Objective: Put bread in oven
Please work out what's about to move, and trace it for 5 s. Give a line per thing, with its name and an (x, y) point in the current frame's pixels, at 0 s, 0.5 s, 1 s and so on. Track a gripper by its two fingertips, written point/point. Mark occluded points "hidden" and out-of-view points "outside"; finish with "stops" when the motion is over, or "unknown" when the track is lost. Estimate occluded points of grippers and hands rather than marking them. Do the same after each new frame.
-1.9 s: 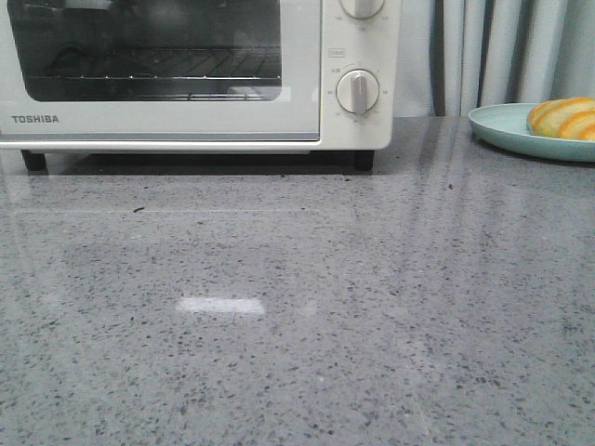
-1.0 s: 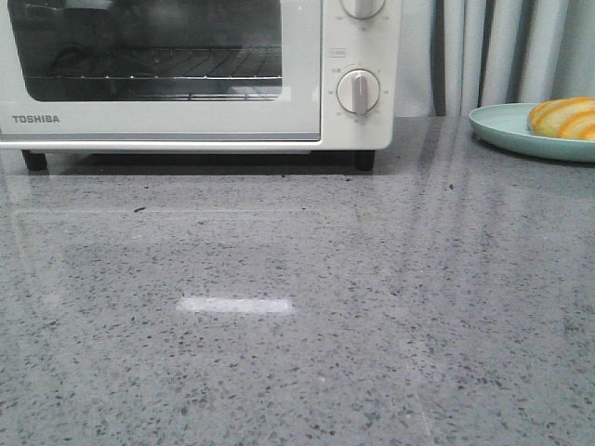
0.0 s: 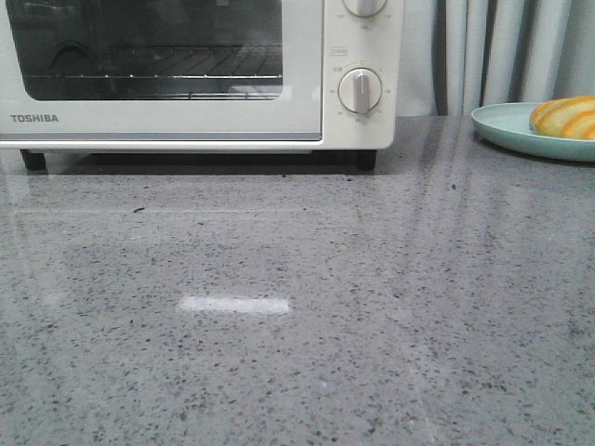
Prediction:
toaster oven door: (158, 58) (158, 58) (157, 68) (154, 119) (151, 170) (151, 180) stops
croissant bread: (571, 119) (571, 119) (571, 119) (571, 119) (571, 119) (571, 119) (571, 119) (571, 119) (546, 85) hidden (143, 67)
wire oven rack: (172, 64) (172, 64) (171, 66) (169, 75) (166, 84) stops
right gripper: outside outside outside outside outside outside outside (554, 137)/(571, 123) (570, 94)/(559, 78) outside (192, 92)/(149, 54)

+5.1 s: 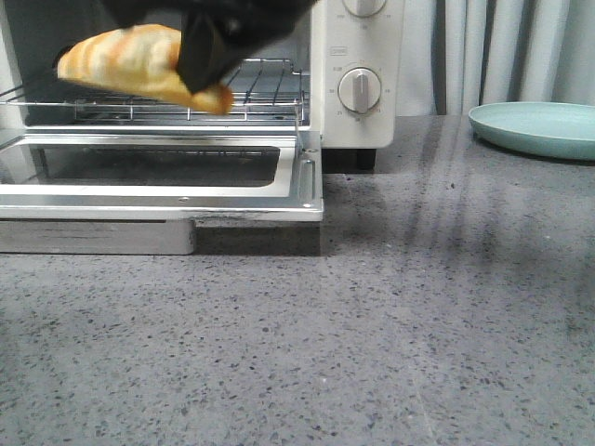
croissant bread: (143, 67) (133, 60) (147, 62) (161, 63) (173, 64) stops
right gripper: (192, 92)/(149, 54) (170, 84)/(108, 35) outside outside outside outside outside outside outside outside outside

